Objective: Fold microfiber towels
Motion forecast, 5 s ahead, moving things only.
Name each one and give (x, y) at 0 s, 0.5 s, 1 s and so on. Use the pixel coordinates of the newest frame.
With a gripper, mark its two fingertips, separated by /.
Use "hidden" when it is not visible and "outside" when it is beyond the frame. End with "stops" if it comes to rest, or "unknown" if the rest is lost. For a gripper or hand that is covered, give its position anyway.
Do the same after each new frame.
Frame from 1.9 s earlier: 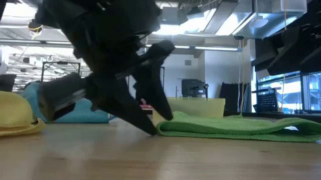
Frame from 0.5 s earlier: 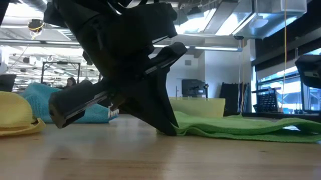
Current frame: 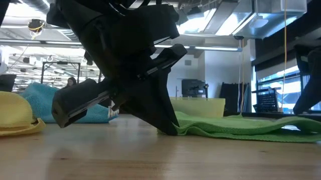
green microfiber towel: (241, 127) (241, 127) (241, 127) (241, 127) (241, 127) (240, 127) (239, 126) (235, 103) (232, 86) (214, 102) (206, 113)
robot's left gripper: (168, 146)/(168, 146) (168, 146)/(168, 146) (169, 145)/(169, 146) (169, 145)/(169, 146) (169, 145)/(169, 145) (169, 145)/(169, 145) (169, 139)/(169, 139) (146, 132)/(146, 132) (157, 53)/(157, 53) (148, 77)/(148, 77) (149, 100)/(149, 100)
robot's right gripper: outside/(296, 110) outside/(287, 116) outside/(297, 125) outside/(307, 132) outside/(298, 119) outside/(308, 127) (314, 129)/(313, 129) outside outside (260, 73)/(260, 73) (235, 97)/(235, 97)

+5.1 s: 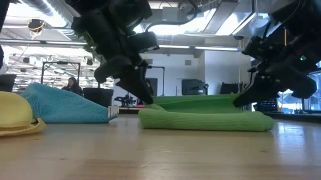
robot's left gripper: (152, 101)/(152, 101) (155, 97)/(154, 99) (155, 94)/(156, 97) (160, 89)/(161, 91) (178, 83)/(180, 83) (161, 118)/(163, 119) (175, 86)/(177, 85) (159, 26)/(160, 23) outside (137, 37)/(137, 37) (137, 38)/(137, 37)
robot's right gripper: (236, 101)/(236, 101) (234, 104)/(234, 104) (230, 104)/(230, 103) (221, 95)/(222, 94) (211, 72)/(210, 74) (219, 113)/(219, 113) (217, 102)/(216, 103) (208, 53)/(205, 56) (186, 39)/(184, 44) (186, 75)/(185, 77) (183, 111)/(182, 111)

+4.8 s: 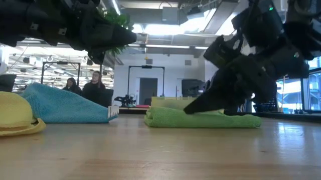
green microfiber towel: (201, 119) (210, 112) (218, 104) (232, 107) (244, 119) (245, 120) (248, 122) (253, 128) (257, 133) stops
robot's left gripper: (136, 36)/(136, 36) (137, 38)/(137, 38) (137, 37)/(137, 37) (137, 47)/(137, 47) (155, 61)/(155, 61) (214, 66)/(214, 61) (213, 119)/(216, 119) (213, 118)/(216, 118) (213, 118)/(216, 118) (210, 123)/(213, 124) (211, 123)/(213, 123)
robot's right gripper: (186, 107)/(185, 107) (189, 115)/(189, 116) (230, 105)/(228, 106) (269, 85)/(268, 85) (259, 90)/(258, 90) (259, 89)/(258, 90) (304, 86)/(288, 92) outside outside outside/(317, 126) outside/(315, 133)

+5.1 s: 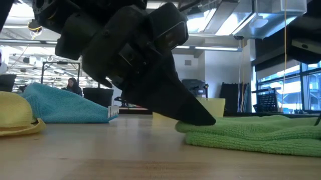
green microfiber towel: (258, 134) (256, 132) (251, 123) (246, 113) (244, 111) (243, 112) (242, 112) (236, 111) (212, 110) (227, 115) (249, 122)
robot's left gripper: (211, 122)/(214, 122) (216, 85)/(218, 82) (203, 72)/(200, 74) (191, 70)/(187, 81) (196, 78)/(196, 89) (202, 109)/(204, 129) (192, 119)/(191, 139) (185, 129)/(185, 129) (148, 104)/(148, 105) (170, 101)/(170, 101) (202, 70)/(202, 70)
robot's right gripper: outside/(320, 132) outside (294, 118)/(292, 117) (265, 75)/(265, 75) (257, 83)/(257, 82) (250, 83)/(250, 83) (250, 83)/(250, 83) (289, 100)/(288, 100) (221, 85)/(220, 85) outside outside

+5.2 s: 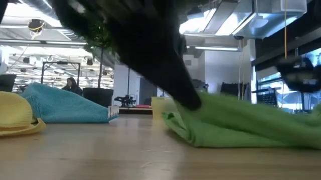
green microfiber towel: (251, 125) (263, 102) (255, 119) (250, 121) (242, 118) (226, 116) (220, 117) stops
robot's left gripper: (192, 106)/(192, 106) (239, 52)/(239, 52) (212, 89)/(212, 89) (203, 114)/(203, 114) (207, 82)/(207, 82) (184, 106)/(184, 106) (180, 110)/(181, 110) (175, 100)/(178, 100) (181, 74)/(183, 72) (183, 83)/(185, 82) (203, 44)/(207, 37)
robot's right gripper: outside outside (288, 91)/(287, 91) (266, 103)/(266, 103) (261, 98)/(261, 98) (242, 102)/(242, 102) (234, 110)/(234, 110) (232, 107)/(234, 107) (229, 100)/(232, 100) (227, 86)/(231, 85) (227, 64)/(227, 67)

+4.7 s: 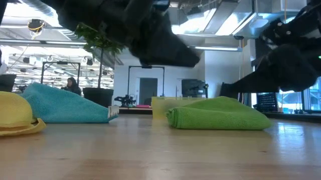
robot's left gripper: (196, 63)/(199, 59) (205, 16)/(208, 7) (191, 23)/(192, 14) (180, 12)/(180, 0) (180, 44)/(181, 37) (179, 38)/(179, 30) (177, 38)/(178, 31) (175, 21)/(175, 14) (190, 33)/(192, 29) (185, 74)/(183, 75) (189, 90)/(186, 98)
robot's right gripper: (229, 84)/(230, 85) (226, 52)/(224, 58) (222, 50)/(220, 56) (216, 48)/(211, 56) (226, 73)/(225, 75) (209, 93)/(209, 93) (205, 96)/(205, 96) (222, 44)/(221, 45) (257, 41)/(244, 46) (296, 105)/(261, 94) (272, 125)/(248, 104)

